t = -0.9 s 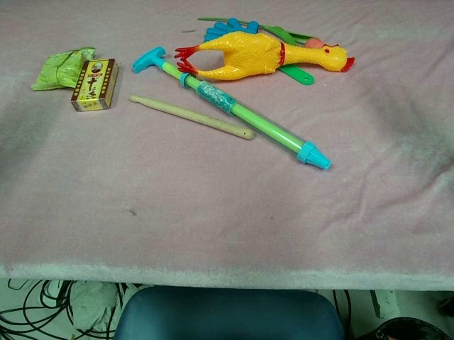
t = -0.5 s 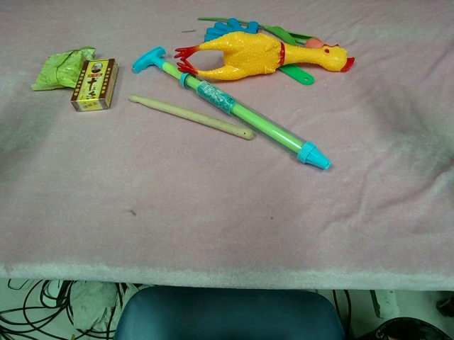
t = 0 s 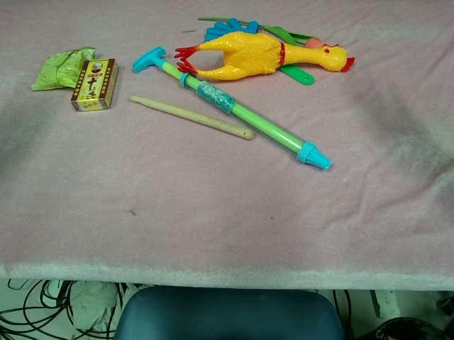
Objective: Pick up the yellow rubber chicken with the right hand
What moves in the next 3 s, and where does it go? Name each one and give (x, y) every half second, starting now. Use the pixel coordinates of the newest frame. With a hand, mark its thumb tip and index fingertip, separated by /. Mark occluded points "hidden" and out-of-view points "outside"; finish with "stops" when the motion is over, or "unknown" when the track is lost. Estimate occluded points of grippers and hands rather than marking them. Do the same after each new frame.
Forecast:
yellow rubber chicken: (261, 56) (261, 56) (261, 56) (261, 56) (244, 59) (297, 1) hidden
right robot hand: outside (345, 76)/(357, 1) (287, 71)/(286, 0) (257, 70)/(236, 15) (236, 72)/(215, 33) outside outside

